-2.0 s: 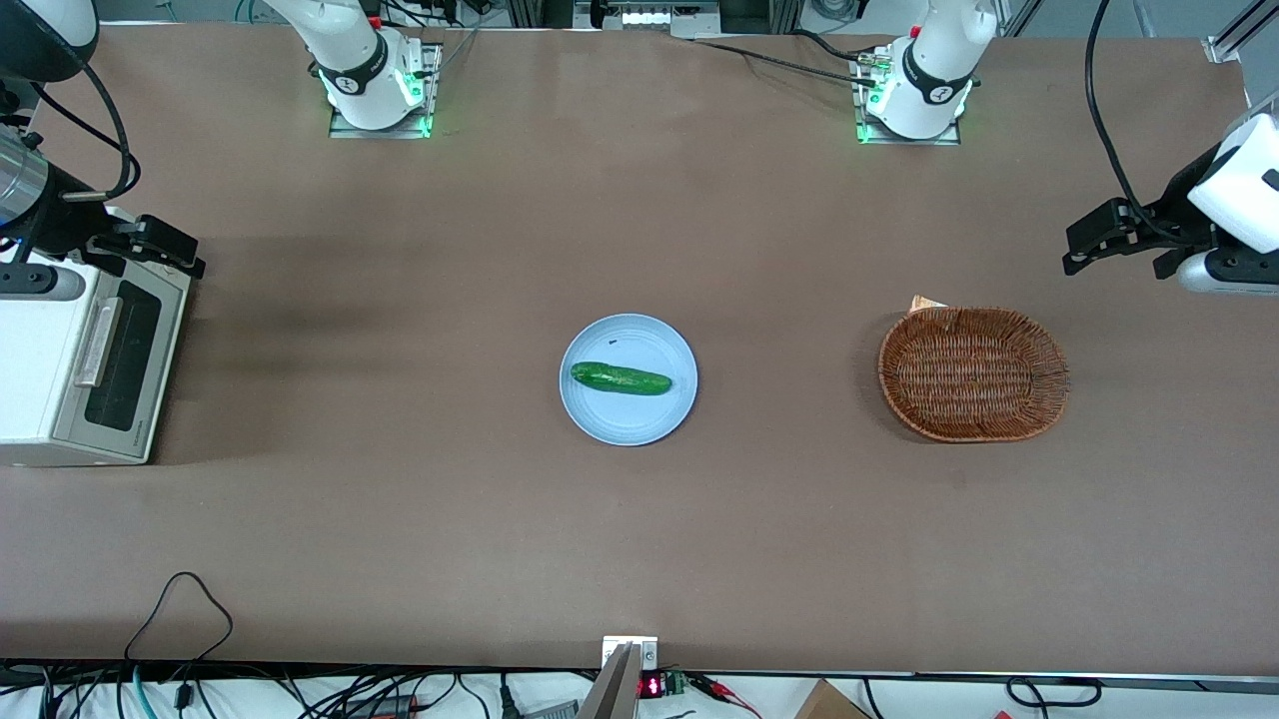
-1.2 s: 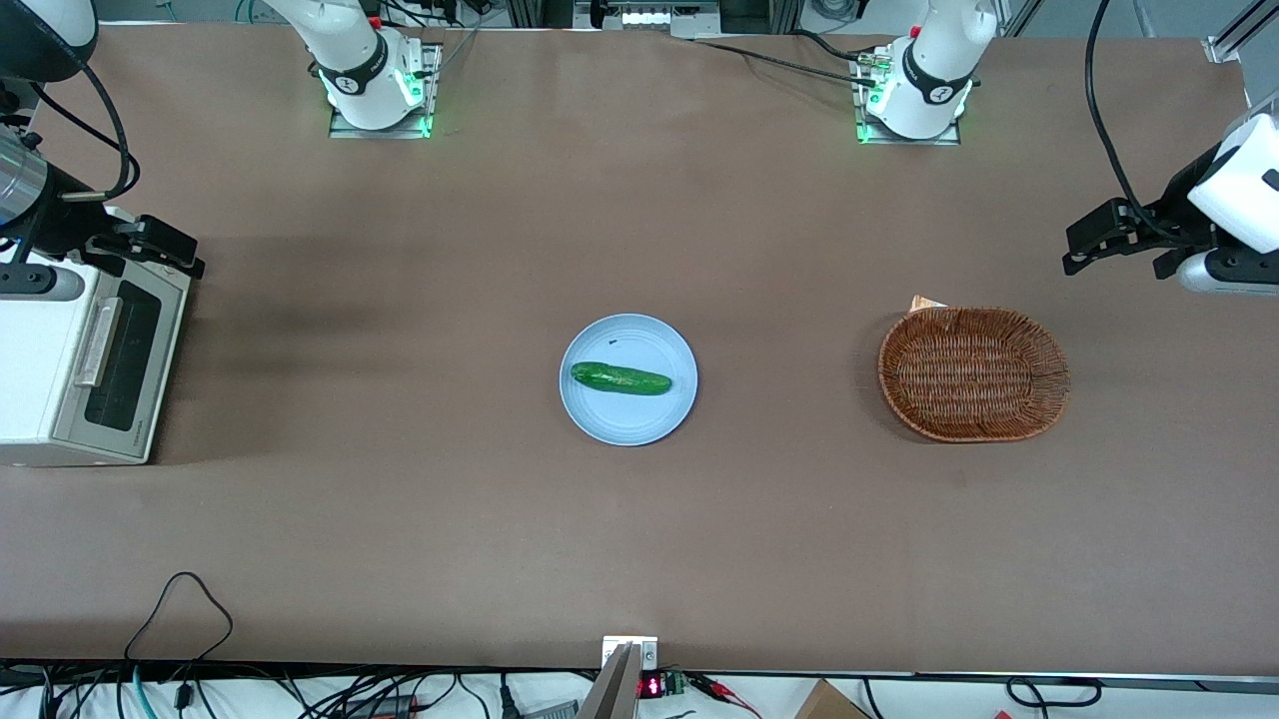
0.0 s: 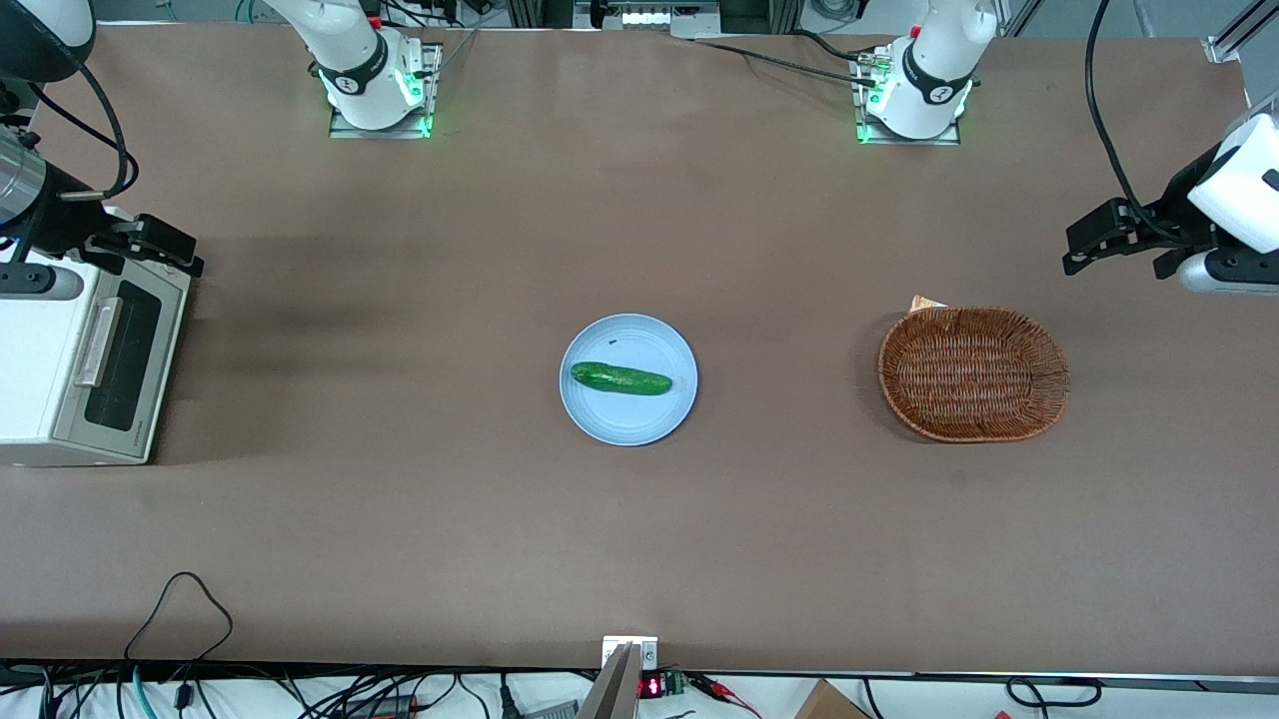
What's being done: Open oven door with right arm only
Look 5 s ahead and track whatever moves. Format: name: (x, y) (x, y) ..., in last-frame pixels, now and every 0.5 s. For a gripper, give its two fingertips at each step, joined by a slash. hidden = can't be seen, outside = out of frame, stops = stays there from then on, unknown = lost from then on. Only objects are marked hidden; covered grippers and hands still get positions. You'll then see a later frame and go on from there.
gripper: (123, 268)/(197, 271) (122, 267)/(196, 271) (129, 265)/(202, 269) (157, 264)/(188, 266) (172, 263)/(174, 263) (168, 256)/(169, 256) (132, 237)/(133, 238) (112, 281)/(113, 282) (79, 324)/(80, 325) (84, 333)/(87, 334) (94, 336)/(97, 337)

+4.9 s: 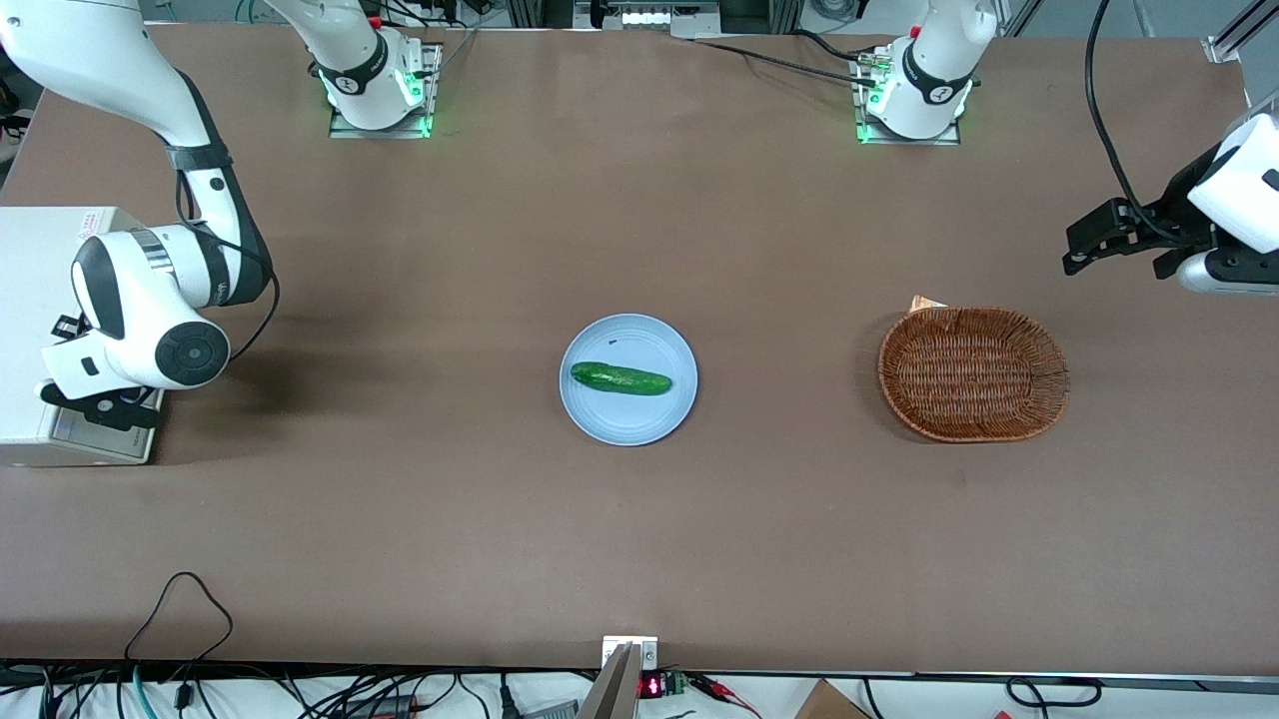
toaster oven door: (118, 357) (119, 357) (134, 357) (161, 360) (193, 366) (203, 370) stops
gripper: (94, 336)/(97, 338) (96, 337)/(99, 338) (134, 341)/(136, 342) (186, 352)/(187, 353) (235, 365)/(236, 365) (252, 371)/(253, 371) (260, 374)/(261, 374) (270, 370)/(272, 371) (276, 364)/(278, 365) (232, 302)/(270, 318) (178, 252)/(248, 271)

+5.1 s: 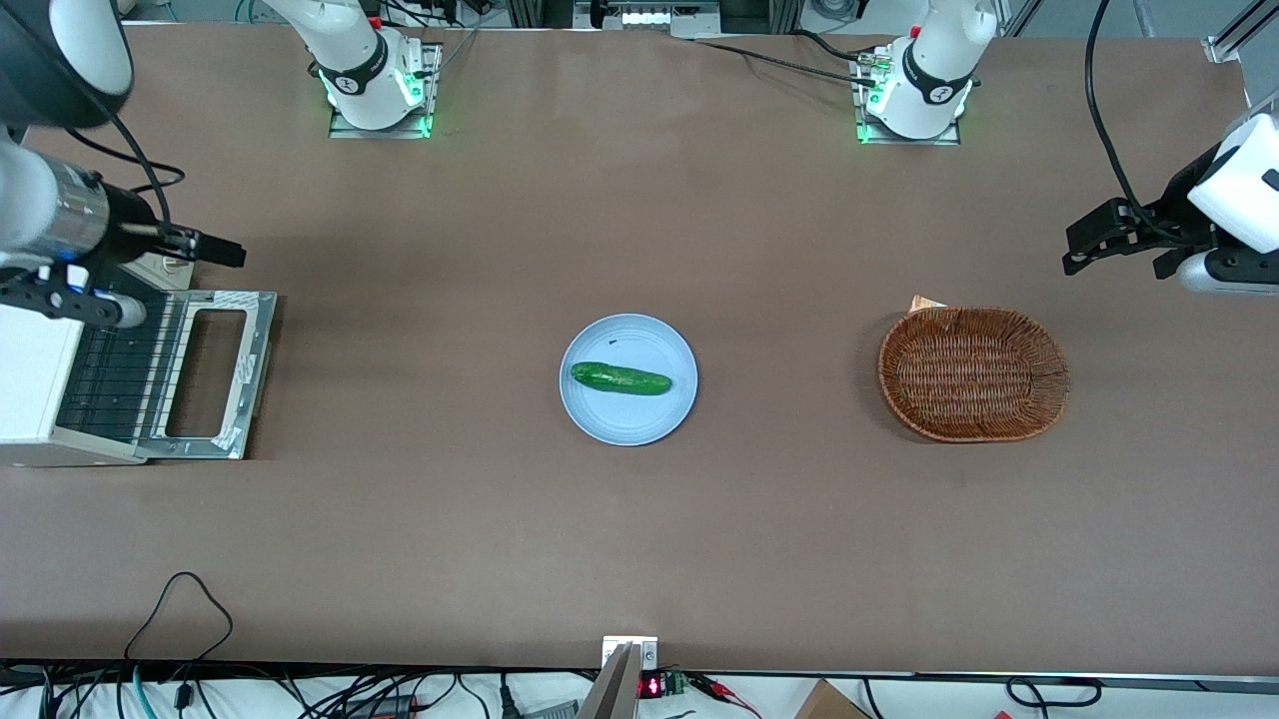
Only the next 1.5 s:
gripper: (170, 241)/(241, 258) (167, 280)/(239, 290) (160, 252)/(234, 252) (158, 252)/(231, 253)

